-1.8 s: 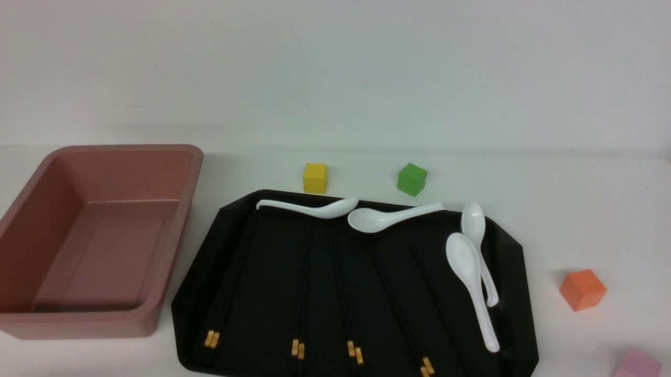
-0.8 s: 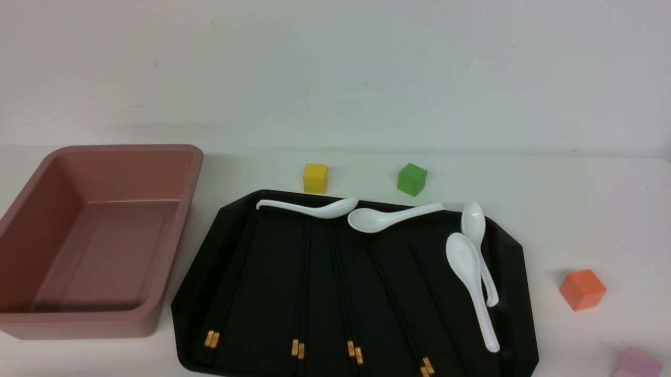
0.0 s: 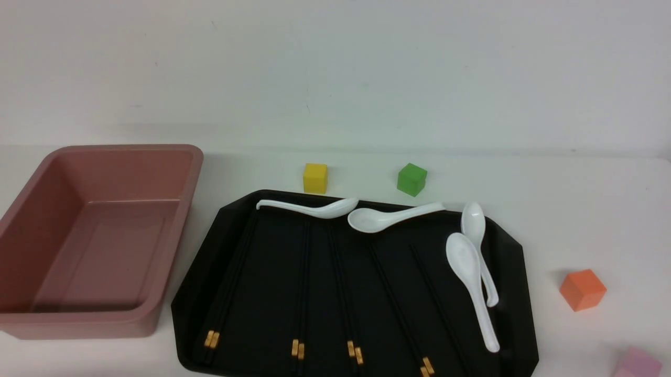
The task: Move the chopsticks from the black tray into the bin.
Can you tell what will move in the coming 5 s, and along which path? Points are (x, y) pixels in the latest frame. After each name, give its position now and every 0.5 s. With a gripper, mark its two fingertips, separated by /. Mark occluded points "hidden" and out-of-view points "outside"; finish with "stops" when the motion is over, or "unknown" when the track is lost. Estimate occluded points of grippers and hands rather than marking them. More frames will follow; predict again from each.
black chopstick with gold band: (228, 285) (228, 285) (228, 285) (228, 285) (228, 285) (228, 285) (228, 285) (228, 285) (228, 285) (228, 285) (217, 268)
robot's left gripper: outside outside outside outside (207, 309)/(209, 309) (210, 301)/(233, 303) (218, 296)/(242, 298) (219, 301)/(242, 303) (216, 291)/(240, 294) (226, 290)/(248, 292) (220, 287)/(242, 289)

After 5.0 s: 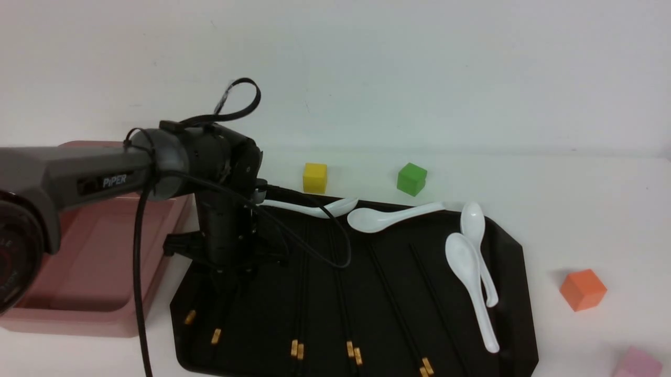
black chopstick with gold band: (217, 268) (224, 276) (228, 277) (232, 278) (240, 279) (249, 280) (194, 270) (123, 259) (70, 250) (85, 253) (85, 253)
black chopstick with gold band: (234, 283) (234, 283) (236, 282) (238, 281) (245, 281) (254, 281) (199, 271) (128, 259) (83, 250) (129, 253) (129, 253)
robot's left gripper: (220, 287)/(242, 289) (223, 281)/(245, 283) (212, 281)/(234, 283) (222, 287)/(241, 288) (243, 297)/(262, 296) (250, 296)/(259, 295) (172, 186)/(183, 185) (48, 217)/(59, 214) (60, 249)/(79, 243) (49, 212)/(52, 211) (51, 166)/(51, 166)

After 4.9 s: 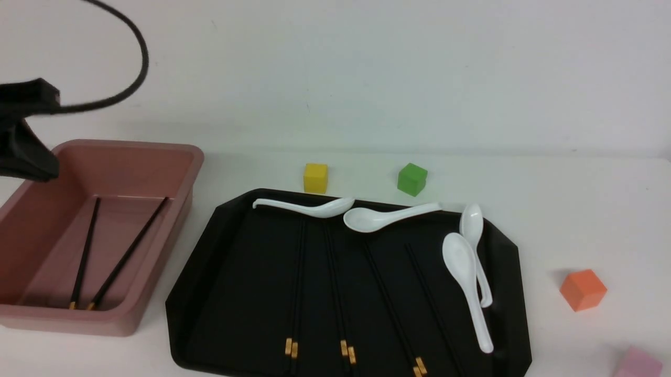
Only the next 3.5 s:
robot's left gripper: (49, 170)/(49, 170) (34, 248)/(34, 248) outside outside outside outside stops

